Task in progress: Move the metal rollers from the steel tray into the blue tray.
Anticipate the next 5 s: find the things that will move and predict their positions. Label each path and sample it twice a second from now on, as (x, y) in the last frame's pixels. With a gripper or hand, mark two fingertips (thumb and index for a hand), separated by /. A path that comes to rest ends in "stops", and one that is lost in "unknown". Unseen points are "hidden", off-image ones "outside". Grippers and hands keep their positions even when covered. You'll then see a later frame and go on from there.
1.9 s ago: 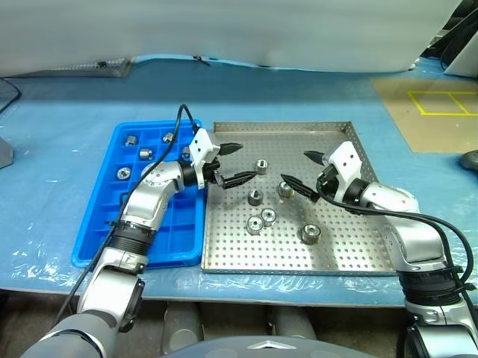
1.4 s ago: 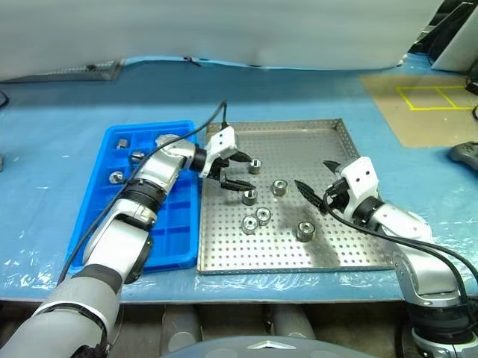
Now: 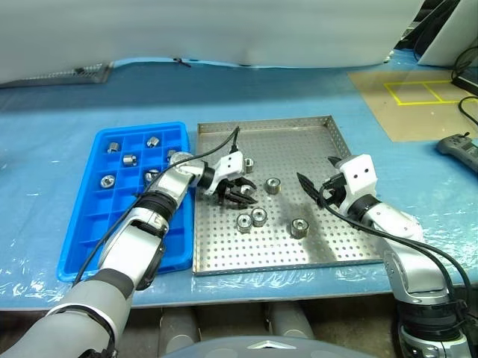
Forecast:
metal roller: (246, 192) (193, 169) (139, 164) (146, 186) (131, 200) (109, 213) (99, 219) (96, 222) (93, 225) (93, 225) hidden
metal roller: (247, 166) hidden hidden hidden hidden (251, 164) (256, 164) (266, 164) (260, 149) (229, 131) (174, 150)
metal roller: (273, 186) hidden hidden hidden hidden (276, 184) (275, 184) (274, 184) (271, 184) (276, 186) (294, 193)
metal roller: (243, 223) (262, 227) (279, 230) (280, 226) (267, 223) (251, 221) (245, 220) (244, 221) (242, 222) (245, 223) (262, 225)
metal roller: (258, 216) (277, 223) (296, 227) (296, 224) (283, 220) (267, 216) (260, 216) (259, 216) (257, 216) (260, 217) (277, 221)
large metal roller: (299, 228) hidden hidden hidden hidden (300, 227) (299, 227) (298, 227) (296, 227) (300, 230) (313, 239)
left gripper: (256, 187)/(258, 201) (198, 163)/(207, 172) (137, 155)/(154, 159) (137, 143)/(164, 149) (177, 146)/(198, 153) (225, 151)/(239, 160) (249, 157)/(259, 164) (259, 160)/(264, 165) (252, 147)/(256, 150) (219, 132)/(224, 134) (163, 154)/(168, 155)
right gripper: (328, 157)/(297, 173) (264, 131)/(240, 150) (204, 105)/(187, 128) (213, 110)/(195, 132) (264, 113)/(239, 130) (326, 115)/(293, 127) (351, 119)/(315, 128) (353, 127)/(318, 134) (343, 129)/(308, 136) (307, 121)/(277, 132) (257, 122)/(234, 136)

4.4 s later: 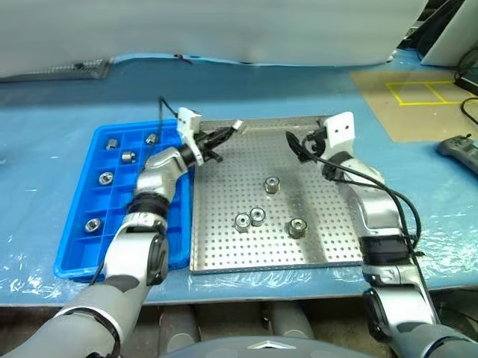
metal roller: (240, 127) (185, 147) (154, 168) (141, 180) (127, 192) (124, 194) (124, 195) (120, 197) hidden hidden hidden
metal roller: (272, 184) (291, 191) (294, 192) (283, 188) (272, 184) (270, 183) (270, 183) (270, 178) (231, 147) (184, 146) (170, 176)
metal roller: (242, 222) (259, 224) (261, 224) (252, 222) (243, 220) (241, 220) (241, 220) (239, 220) (246, 221) (259, 222) (265, 222)
metal roller: (257, 216) (274, 220) (277, 220) (268, 218) (258, 215) (256, 214) (256, 214) (254, 214) (261, 216) (275, 218) (281, 219)
large metal roller: (297, 228) (311, 237) (313, 238) (305, 232) (297, 226) (295, 225) (296, 225) (293, 224) (300, 227) (312, 234) hidden
left gripper: (231, 128)/(235, 130) (174, 150)/(179, 151) (166, 165)/(172, 166) (213, 158)/(219, 161) (260, 150)/(266, 155) (275, 158)/(282, 170) (279, 165)/(289, 185) (274, 167)/(286, 183) (232, 139)/(246, 146) (180, 132)/(198, 136) (166, 148)/(188, 151)
right gripper: (317, 121)/(286, 131) (267, 122)/(242, 136) (265, 126)/(240, 141) (311, 136)/(281, 148) (357, 146)/(322, 154) (372, 154)/(335, 160) (375, 158)/(338, 164) (370, 150)/(333, 156) (313, 122)/(282, 132) (248, 100)/(225, 115) (227, 110)/(207, 127)
human hand on the right: outside outside outside outside (433, 227)/(429, 216) (435, 228)/(431, 217) (435, 229)/(432, 219) (432, 227)/(430, 216) (436, 238)/(439, 229) (453, 261)/(459, 256) (461, 271)/(466, 267)

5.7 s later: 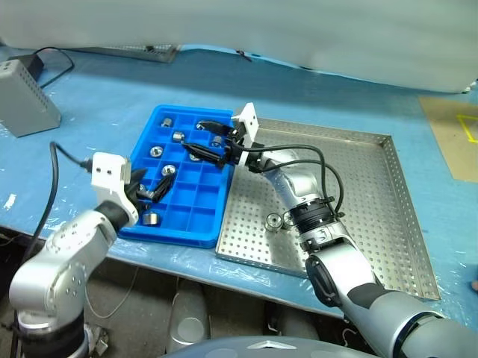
metal roller: (139, 189) hidden (103, 213) (106, 210) (109, 209) (105, 211) (105, 211) (105, 211) (112, 205) (119, 200) (125, 194)
metal roller: (169, 171) hidden hidden (137, 185) hidden (135, 186) (135, 186) (135, 186) (142, 181) (149, 177) (156, 174)
metal roller: (151, 219) (132, 226) hidden hidden (128, 231) (125, 233) (125, 233) (125, 233) (131, 228) (137, 223) (142, 218)
metal roller: (273, 222) (255, 219) (246, 218) (234, 181) (258, 121) (252, 119) (248, 125) (238, 113) (180, 113) (122, 113) (88, 113)
metal roller: (289, 220) (270, 216) (261, 213) (249, 181) (271, 129) (264, 128) (261, 132) (251, 123) (221, 140) (190, 157) (170, 179)
large metal roller: hidden (311, 231) (300, 226) (303, 226) (306, 228) (305, 227) (367, 205) (474, 247) (428, 206) (382, 165) (321, 133)
left gripper: (146, 169)/(174, 173) (236, 164)/(246, 187) (249, 130)/(263, 150) (220, 119)/(240, 127) (233, 116)/(239, 116) (249, 114)/(255, 118) (246, 111)/(249, 117) (233, 100)/(238, 109) (173, 99)/(178, 109) (114, 97)/(119, 108) (79, 96)/(86, 108)
right gripper: (198, 123)/(182, 144) (267, 159)/(252, 183) (262, 198)/(252, 226) (249, 175)/(239, 187) (268, 123)/(259, 132) (261, 122)/(252, 131) (258, 127)/(247, 133) (248, 117)/(238, 122) (220, 133)/(209, 143) (192, 148)/(180, 163) (174, 165)/(160, 183)
human hand on the right: (472, 286)/(477, 282) (447, 254)/(453, 250) (432, 239)/(438, 235) (435, 242)/(443, 238) (398, 236)/(383, 222) (307, 239)/(292, 219) (360, 220)/(350, 192) (471, 250)/(462, 237) (425, 210)/(418, 197) (380, 170)/(374, 157) (318, 140)/(315, 126)

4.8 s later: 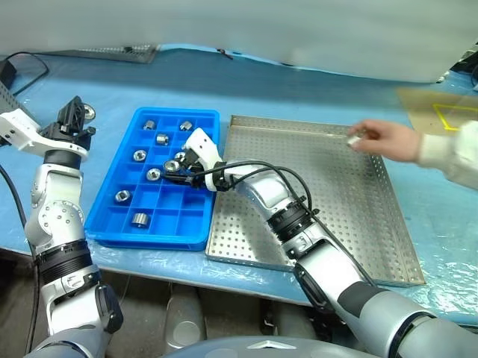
metal roller: (122, 196) (131, 190) hidden hidden hidden (125, 195) (130, 191) (134, 188) (148, 182) (170, 174) (191, 166)
metal roller: (153, 175) (162, 171) hidden hidden hidden (155, 175) (161, 171) (165, 169) (179, 165) (200, 160) (221, 155)
metal roller: (140, 219) (148, 214) (141, 217) (132, 223) (134, 222) (139, 220) (147, 215) (150, 212) (163, 206) (182, 198) (200, 189)
metal roller: (87, 113) (107, 109) (155, 134) (193, 167) (193, 177) (197, 180) (205, 178) (209, 176) (222, 173) (240, 172) (259, 170)
metal roller: (172, 167) (175, 189) (168, 199) (161, 200) (164, 197) (169, 196) (177, 192) (181, 190) (194, 187) (213, 183) (232, 178)
large metal roller: (355, 140) (290, 140) (257, 143) (243, 142) (244, 144) (243, 148) (244, 145) (253, 131) hidden hidden hidden
left gripper: (78, 96)/(84, 108) (99, 92)/(105, 104) (154, 120)/(159, 128) (196, 156)/(201, 160) (192, 163)/(202, 172) (154, 154)/(171, 161) (118, 144)/(139, 145) (110, 123)/(133, 122) (106, 120)/(129, 118) (104, 130)/(129, 128) (102, 140)/(128, 138)
right gripper: (176, 157)/(162, 176) (179, 164)/(167, 183) (228, 145)/(213, 161) (272, 132)/(252, 143) (263, 132)/(244, 141) (248, 135)/(235, 146) (244, 130)/(239, 143) (261, 111)/(258, 126) (273, 100)/(270, 117) (283, 93)/(278, 112) (292, 87)/(286, 107)
human hand on the right: (353, 146)/(348, 133) (289, 148)/(284, 133) (312, 156)/(305, 137) (354, 160)/(346, 136) outside outside outside outside outside outside (326, 142)/(323, 131)

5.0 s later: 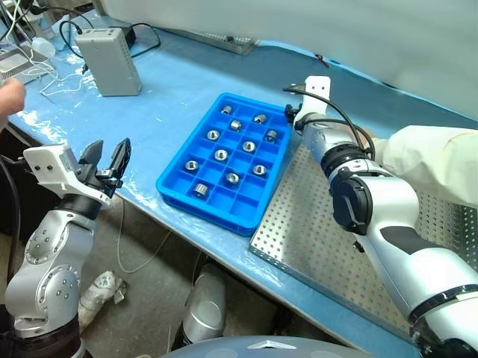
metal roller: (191, 166) hidden (117, 196) hidden hidden hidden (131, 190) (148, 183) (108, 205) stops
metal roller: (221, 155) hidden hidden hidden hidden (137, 181) (161, 170) (178, 163) hidden (134, 182) (134, 182)
metal roller: (200, 189) hidden hidden hidden hidden (128, 225) (148, 213) (164, 202) hidden hidden hidden
metal roller: (259, 170) (233, 171) (193, 175) (190, 177) (187, 178) (184, 180) (207, 175) (221, 171) (186, 180) hidden hidden
metal roller: (232, 178) (205, 183) (166, 192) (162, 195) (159, 197) (156, 198) (178, 190) (193, 184) (158, 199) hidden hidden
large metal roller: hidden hidden (265, 200) (260, 199) (254, 199) (246, 197) (202, 189) (208, 213) (178, 227) stops
left gripper: (102, 140)/(128, 138) (164, 120)/(185, 124) (238, 103)/(252, 113) (226, 109)/(240, 120) (213, 115)/(227, 127) (191, 119)/(206, 132) (122, 131)/(144, 138) (134, 120)/(155, 127) (224, 136)/(237, 151) (233, 148)/(246, 168) (235, 154)/(249, 176)
right gripper: (292, 87)/(286, 107) (309, 94)/(295, 109) (329, 110)/(309, 122) (298, 139)/(282, 150) (266, 167)/(255, 179) (238, 189)/(230, 201) (187, 183)/(184, 198) (203, 171)/(199, 192) (288, 146)/(270, 157) (294, 147)/(273, 162) (296, 148)/(273, 163)
human hand on the right: (326, 142)/(323, 131) (305, 169)/(299, 158) (294, 198)/(283, 186) (353, 210)/(349, 195) (413, 222)/(414, 204) (461, 233)/(468, 211) outside outside (470, 240)/(476, 218) outside outside

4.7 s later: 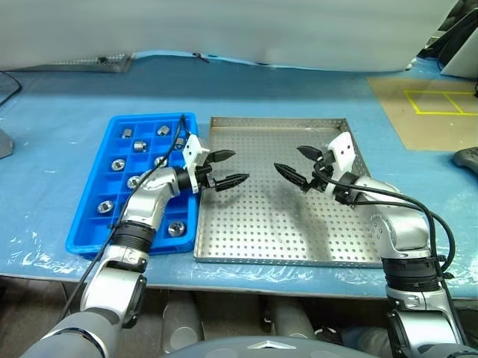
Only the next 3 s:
metal roller: (105, 207) (105, 207) (105, 207) (105, 207) (108, 204) (112, 202) (116, 200)
metal roller: (134, 182) (134, 182) (134, 182) (134, 182) (137, 181) (141, 179) (145, 177)
left gripper: (236, 153)/(249, 175) (234, 154)/(249, 177) (235, 154)/(250, 177) (233, 154)/(249, 177) (232, 154)/(248, 177) (229, 154)/(246, 177) (226, 154)/(244, 175)
right gripper: (297, 148)/(274, 163) (295, 148)/(272, 163) (295, 145)/(273, 162) (288, 151)/(267, 167) (283, 154)/(263, 171) (279, 154)/(260, 171) (275, 155)/(256, 173)

